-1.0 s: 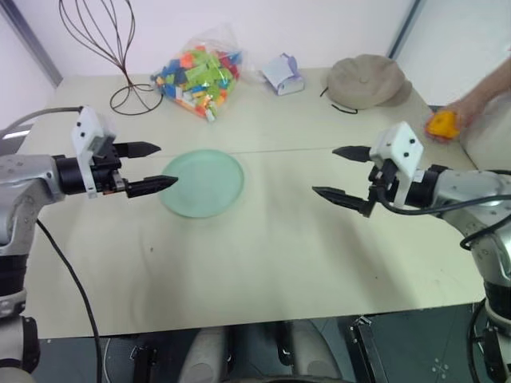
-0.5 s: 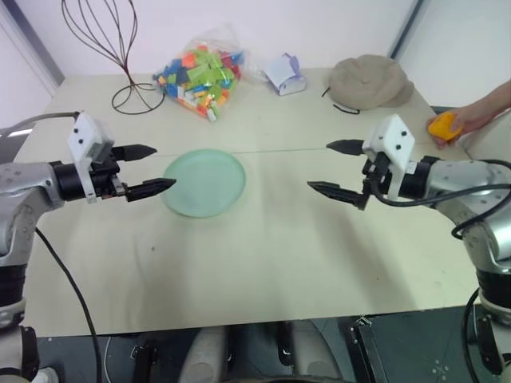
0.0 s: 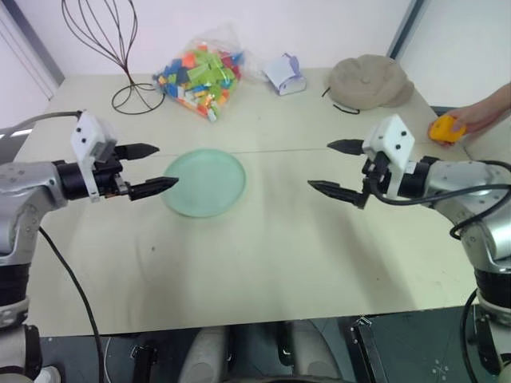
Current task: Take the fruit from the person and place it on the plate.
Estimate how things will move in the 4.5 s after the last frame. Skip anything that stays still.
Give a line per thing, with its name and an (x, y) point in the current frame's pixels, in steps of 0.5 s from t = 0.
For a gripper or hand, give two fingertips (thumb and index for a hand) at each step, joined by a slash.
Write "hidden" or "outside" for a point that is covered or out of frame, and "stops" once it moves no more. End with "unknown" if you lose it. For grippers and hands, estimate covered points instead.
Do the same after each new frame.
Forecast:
orange fruit: (446, 129) (376, 101) (277, 88) (260, 95) (264, 90) (263, 91) (267, 91) (252, 117) (226, 159) (212, 185)
left gripper: (160, 149)/(180, 179) (165, 151)/(184, 181) (170, 149)/(188, 179) (176, 149)/(192, 180) (176, 149)/(192, 180) (176, 148)/(193, 179) (176, 150)/(193, 180) (170, 153)/(188, 183) (160, 159)/(180, 188) (154, 163)/(175, 191)
right gripper: (327, 145)/(307, 182) (330, 147)/(310, 183) (323, 126)/(296, 154) (305, 111)/(273, 129) (290, 101)/(256, 119) (282, 91)/(248, 109) (277, 92)/(252, 105) (259, 117)/(239, 132) (231, 156)/(217, 175) (215, 179)/(202, 199)
human hand: (453, 130)/(430, 125) (385, 102)/(362, 95) (294, 95)/(256, 84) (283, 101)/(240, 108) (287, 98)/(244, 106) (285, 101)/(242, 105) (277, 72)/(239, 102) (319, 71)/(309, 80) (374, 95)/(368, 106) (407, 109)/(404, 122)

